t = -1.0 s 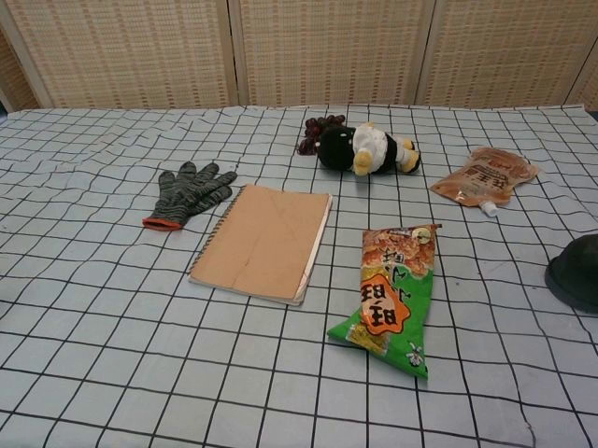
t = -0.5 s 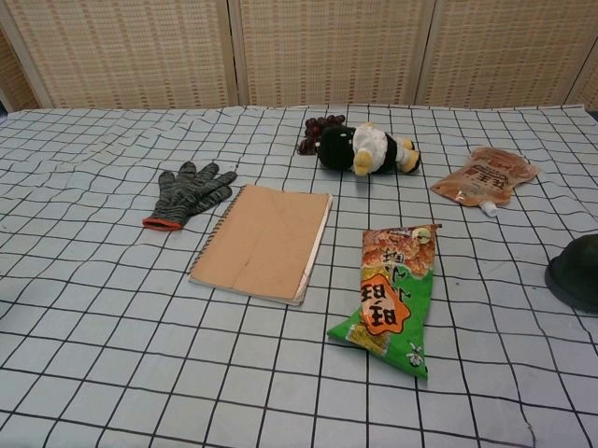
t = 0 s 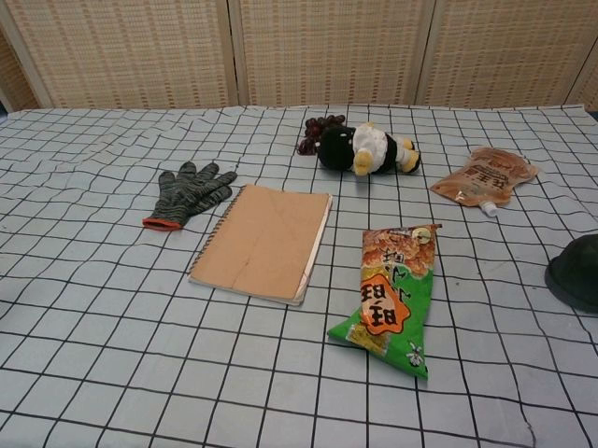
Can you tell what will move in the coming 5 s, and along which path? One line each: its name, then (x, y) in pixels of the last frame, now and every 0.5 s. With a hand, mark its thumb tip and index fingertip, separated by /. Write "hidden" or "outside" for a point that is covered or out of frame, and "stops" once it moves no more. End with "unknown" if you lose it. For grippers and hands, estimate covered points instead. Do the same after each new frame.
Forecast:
black dice cup cover: (586, 269) (586, 269) (586, 269) (589, 268) (591, 270) (587, 258) (568, 216) hidden (586, 206) (587, 199) hidden
black dice cup base: (581, 283) (581, 283) (582, 283) (584, 282) (587, 284) (582, 272) (558, 229) hidden (579, 217) (581, 211) (589, 220)
black robot hand: outside (596, 266)/(578, 203) (596, 282)/(548, 224) (596, 289)/(557, 246) (596, 292)/(566, 253) (596, 285)/(563, 238) (580, 271)/(536, 189) outside (596, 247)/(565, 175) (596, 241)/(569, 165) outside

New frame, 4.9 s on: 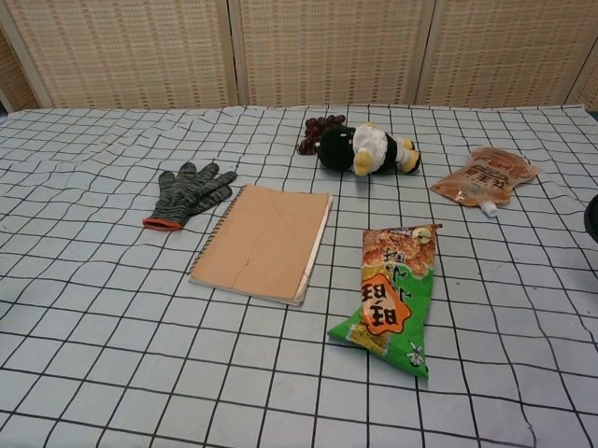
black dice cup cover: hidden (565, 201) (575, 201) hidden (596, 261) (590, 264) (589, 265) (589, 265) (591, 265) (591, 260) hidden
black dice cup base: (596, 222) (557, 214) (567, 214) (586, 233) (595, 266) (585, 279) stops
black robot hand: outside (581, 259)/(535, 173) (593, 253)/(549, 171) outside (596, 285)/(582, 239) (596, 279)/(580, 216) (596, 276)/(579, 204) (596, 277)/(576, 216) (596, 279)/(578, 229) (596, 273)/(586, 225) outside

